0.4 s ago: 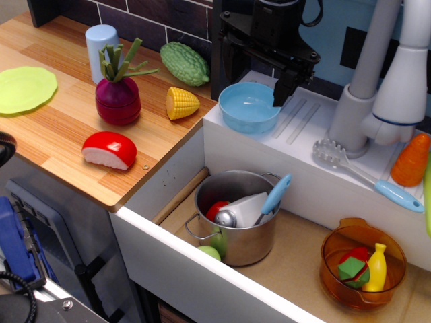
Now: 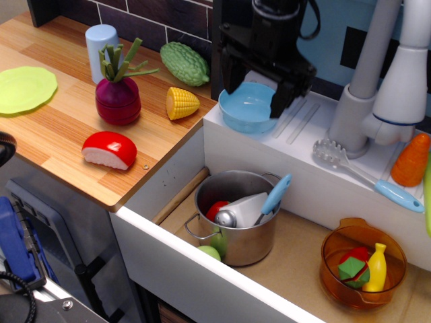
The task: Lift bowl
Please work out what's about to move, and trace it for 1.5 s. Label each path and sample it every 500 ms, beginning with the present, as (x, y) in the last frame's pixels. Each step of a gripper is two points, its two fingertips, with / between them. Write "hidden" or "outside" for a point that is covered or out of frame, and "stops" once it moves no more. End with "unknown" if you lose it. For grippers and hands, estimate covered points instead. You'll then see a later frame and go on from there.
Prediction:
light blue bowl: (250, 108) (250, 108) (248, 108) (239, 104)
black robot gripper: (230, 92)/(275, 117) (234, 105)/(267, 132) (236, 117)/(257, 144) (246, 120)/(254, 133)

